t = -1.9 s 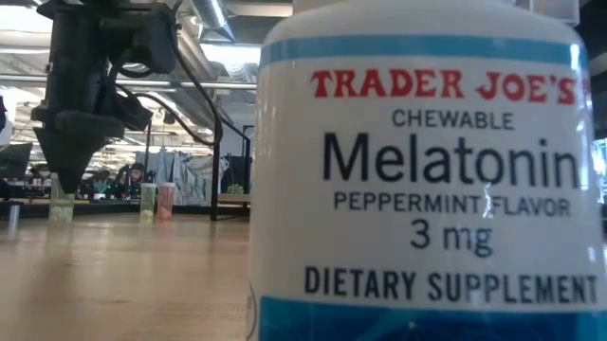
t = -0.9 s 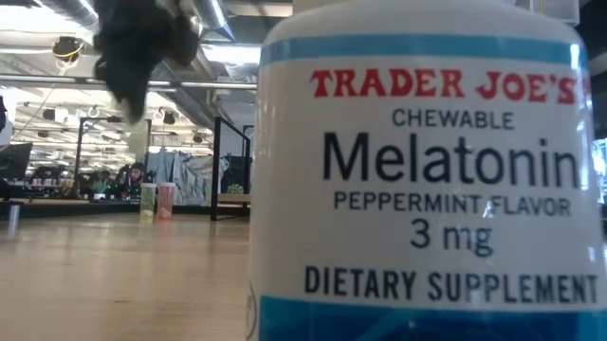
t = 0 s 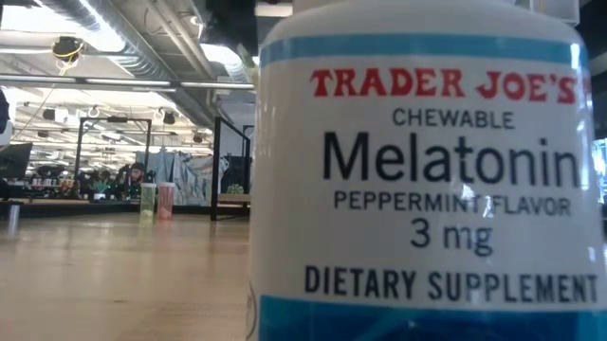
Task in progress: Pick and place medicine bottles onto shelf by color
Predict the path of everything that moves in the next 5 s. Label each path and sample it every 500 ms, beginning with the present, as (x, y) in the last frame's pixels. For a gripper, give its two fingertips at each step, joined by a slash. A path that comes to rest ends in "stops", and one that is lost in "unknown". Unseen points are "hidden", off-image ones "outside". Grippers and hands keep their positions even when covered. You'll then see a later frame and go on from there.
robot's left gripper: (256, 64)/(259, 56) (288, 61)/(291, 55) (298, 108)/(299, 105) (312, 143)/(311, 142) (309, 152)/(308, 151) (308, 165)/(307, 165) (307, 171)/(307, 171) stops
robot's right gripper: outside outside/(386, 9) outside/(386, 10) (388, 22)/(387, 28) (394, 29)/(393, 34) stops

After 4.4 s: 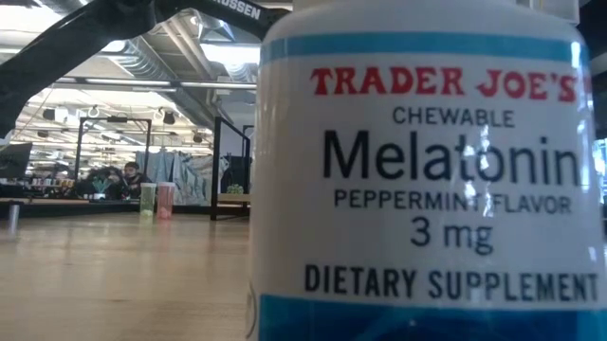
robot's left gripper: (310, 170)/(310, 170) (309, 170)/(310, 170) (309, 170)/(310, 170) (309, 169)/(310, 170) (309, 169)/(309, 171) (310, 166)/(309, 169) (312, 149)/(311, 152) (289, 108)/(288, 108) (248, 55)/(248, 57) (169, 41)/(167, 37) (128, 53)/(122, 47)
robot's right gripper: (390, 30)/(390, 33) (390, 30)/(390, 33) (390, 30)/(390, 33) (390, 30)/(390, 33) (390, 30)/(390, 33) (390, 30)/(390, 33) (389, 30)/(389, 33) (388, 28)/(388, 31) (385, 25)/(386, 29) (384, 22)/(384, 27) (381, 18)/(382, 23)

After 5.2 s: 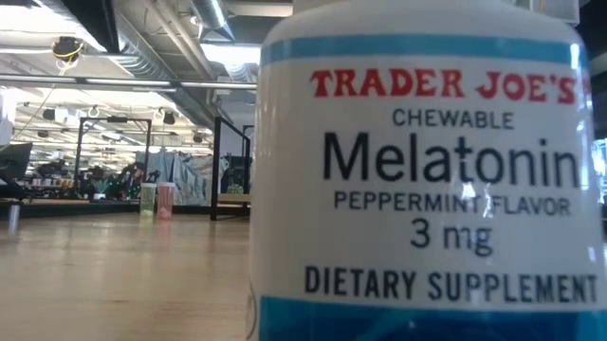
robot's left gripper: (117, 53)/(109, 47) (33, 41)/(13, 24) outside outside outside outside outside outside outside outside outside
robot's right gripper: (379, 13)/(379, 19) (380, 10)/(380, 18) outside stops

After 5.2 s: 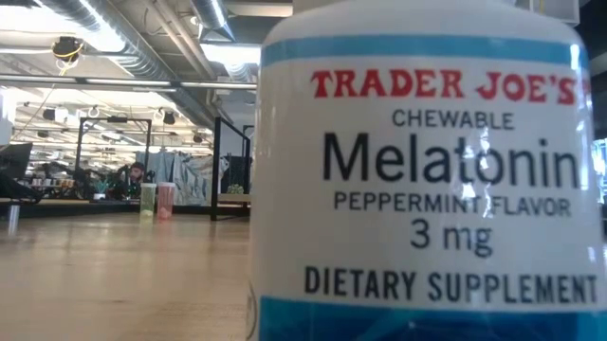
robot's left gripper: outside outside outside outside outside outside outside outside outside outside (209, 28)/(202, 16)

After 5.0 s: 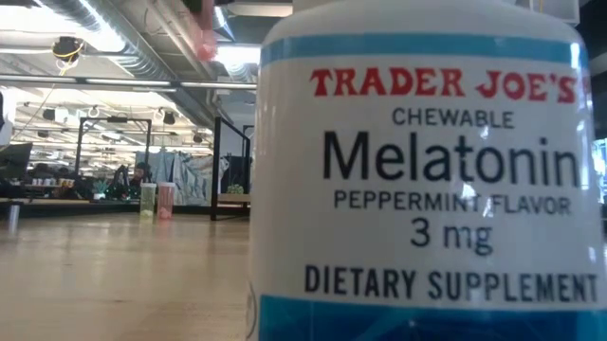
red translucent pill bottle: (204, 29) (226, 46) (230, 49) (243, 45) (257, 51) hidden hidden hidden hidden hidden hidden
robot's left gripper: (209, 28)/(202, 16) (238, 55)/(234, 48) (236, 48)/(230, 40) (249, 40)/(243, 31) (263, 57)/(260, 50) (299, 71)/(299, 67) (323, 80)/(322, 77) (327, 68)/(326, 64) (330, 63)/(329, 59) stops
robot's right gripper: outside (373, 10)/(362, 19) (343, 17)/(332, 26) (314, 15)/(307, 32) (382, 12)/(366, 31) (415, 12)/(402, 25) (412, 24)/(399, 36) (360, 60)/(356, 63) (332, 57)/(331, 61) (328, 62)/(331, 68) (320, 68)/(324, 73)

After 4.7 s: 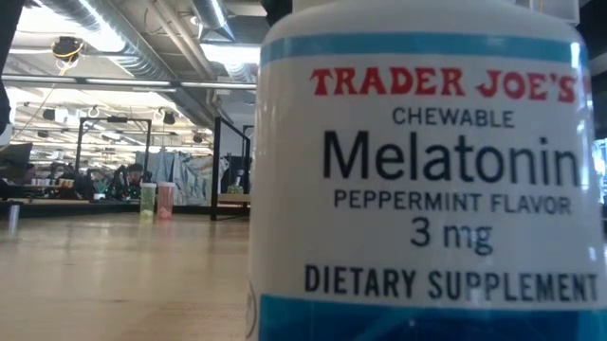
robot's left gripper: (330, 63)/(329, 59) (329, 63)/(328, 59) (329, 63)/(328, 59) (330, 63)/(329, 58) (331, 63)/(330, 59) (331, 63)/(330, 60) (333, 62)/(331, 58) (334, 57)/(333, 53) (329, 61)/(329, 59) (306, 38)/(305, 34) (277, 32)/(275, 27)
robot's right gripper: (326, 68)/(330, 74) (319, 67)/(323, 72) (320, 68)/(322, 71) (320, 68)/(322, 71) (320, 68)/(322, 71) (320, 68)/(322, 71) (320, 68)/(322, 71) (323, 71)/(325, 73) (323, 71)/(325, 74) (325, 71)/(327, 73) (353, 54)/(355, 58)

